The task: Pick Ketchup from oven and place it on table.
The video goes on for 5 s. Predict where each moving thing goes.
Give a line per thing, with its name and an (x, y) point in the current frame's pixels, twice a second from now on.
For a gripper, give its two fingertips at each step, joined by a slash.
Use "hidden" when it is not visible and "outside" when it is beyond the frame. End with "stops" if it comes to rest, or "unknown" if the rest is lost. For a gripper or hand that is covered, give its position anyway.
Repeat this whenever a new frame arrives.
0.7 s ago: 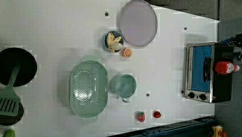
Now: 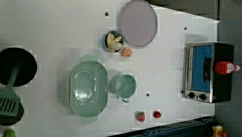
red ketchup bottle: (226, 68) (226, 68) (226, 68) (226, 68) (227, 69) (228, 71) (230, 70) (237, 62) (240, 53) (208, 54) (176, 66)
black robot gripper: outside outside outside outside (231, 62)/(231, 77) (231, 65)/(231, 77) (232, 64)/(232, 76) (238, 61)/(238, 73) outside (198, 54)/(208, 57) (167, 68)/(176, 70)

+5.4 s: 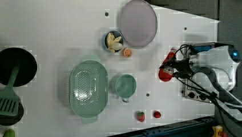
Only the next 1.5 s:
red ketchup bottle: (168, 67) (165, 69) (162, 71) (160, 73)
black robot gripper: (160, 67)/(168, 70) (185, 56)/(192, 64) (209, 45)/(216, 59) (231, 35)/(237, 54)

